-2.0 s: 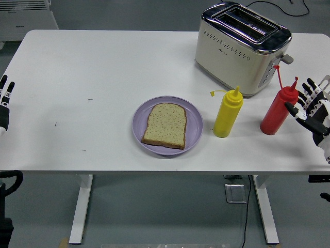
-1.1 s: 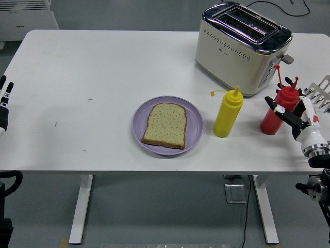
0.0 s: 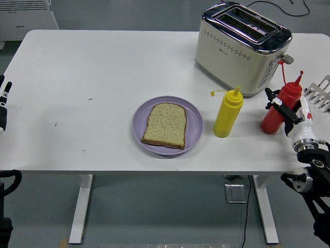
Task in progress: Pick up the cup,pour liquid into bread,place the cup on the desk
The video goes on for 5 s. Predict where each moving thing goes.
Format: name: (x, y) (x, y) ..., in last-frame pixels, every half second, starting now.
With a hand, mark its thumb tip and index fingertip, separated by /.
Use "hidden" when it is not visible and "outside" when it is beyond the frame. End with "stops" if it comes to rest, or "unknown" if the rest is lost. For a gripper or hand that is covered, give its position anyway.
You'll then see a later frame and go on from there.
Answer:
red squeeze bottle: (282, 107) (286, 104) (292, 97) (305, 67) (282, 32) (212, 47) (222, 34) (209, 53) (218, 44) (246, 21) (297, 19)
right hand: (267, 89)/(270, 96) (271, 87)/(274, 95) (277, 79)/(280, 88) (283, 52)/(291, 54) (255, 40)/(271, 18) (194, 60)/(188, 37) (204, 49)/(198, 27) (193, 68)/(185, 50) (200, 59)/(191, 41) (223, 31)/(217, 13) (273, 10)/(279, 4)

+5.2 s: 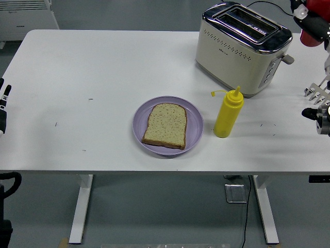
red squeeze bottle: (317, 18) (319, 58) (315, 81) (302, 93) (285, 103) (279, 106) (279, 107) (279, 109) (279, 110) stops
right hand: (293, 1)/(304, 0) (316, 29)/(317, 35) (312, 55)/(311, 63) (289, 74)/(289, 80) (272, 85)/(273, 91) (266, 89)/(268, 93) (266, 90)/(268, 94) (266, 92)/(268, 95) (265, 94)/(268, 97) (265, 97)/(268, 94) (263, 102)/(274, 96)

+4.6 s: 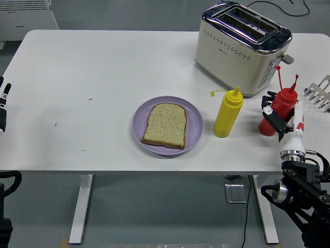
right hand: (265, 98)/(269, 94) (263, 103)/(275, 96) (269, 105)/(289, 91) (284, 108)/(305, 94) (301, 111)/(317, 101) outside outside (328, 100)/(329, 90) stops

